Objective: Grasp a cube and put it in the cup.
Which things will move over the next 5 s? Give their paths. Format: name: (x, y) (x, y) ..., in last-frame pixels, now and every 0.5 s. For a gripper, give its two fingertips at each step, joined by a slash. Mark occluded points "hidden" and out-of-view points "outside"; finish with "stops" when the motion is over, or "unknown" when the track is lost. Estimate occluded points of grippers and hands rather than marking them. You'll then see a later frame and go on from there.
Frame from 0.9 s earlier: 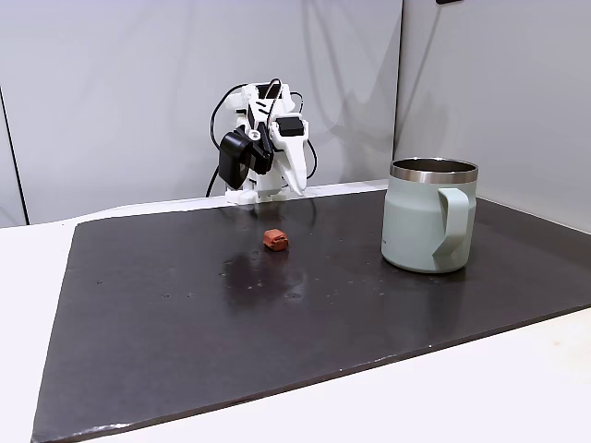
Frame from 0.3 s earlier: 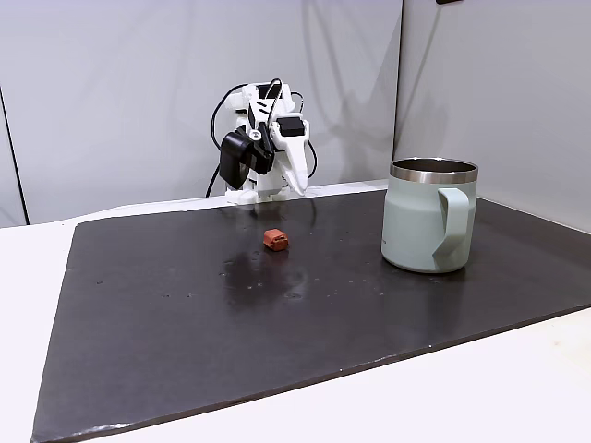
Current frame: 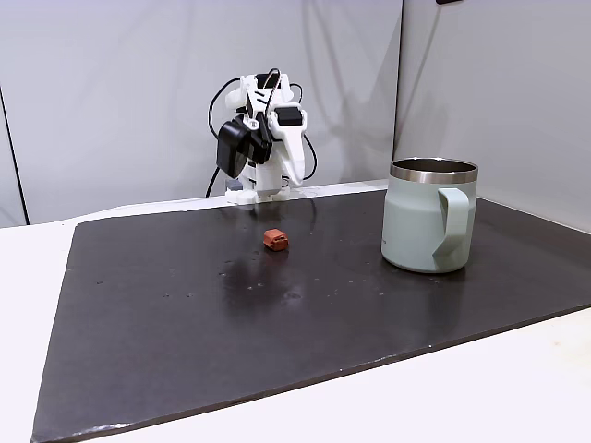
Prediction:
small red-brown cube: (276, 240) (276, 240) (276, 240) (276, 240) (276, 240) (276, 240) (276, 240) (276, 240) (276, 240) (277, 231) (284, 181)
gripper: (297, 186)/(297, 186) (299, 151)/(299, 151) (283, 143)/(283, 143) (278, 177)/(278, 177) (272, 200)/(272, 200) (269, 213)/(278, 216) (268, 219)/(284, 227) (266, 237)/(283, 249) (267, 248)/(281, 259) (267, 248)/(274, 253) (274, 192)/(281, 194)

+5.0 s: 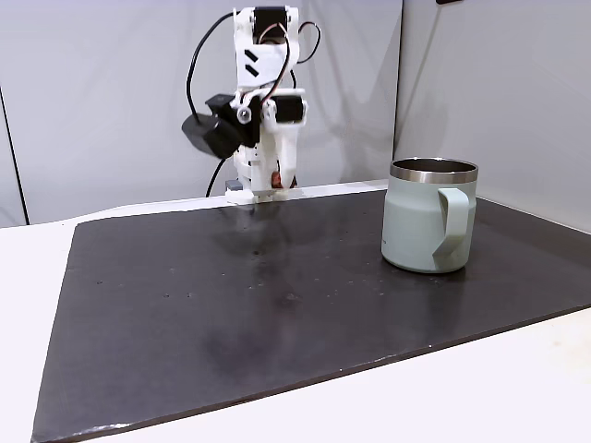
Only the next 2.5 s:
small red-brown cube: (284, 181) (305, 123) (336, 114) (397, 117) (427, 131) hidden
gripper: (274, 192)/(281, 194) (292, 129)/(300, 126) (318, 124)/(327, 120) (391, 122)/(401, 114) (421, 143)/(432, 138) (420, 144)/(449, 129)

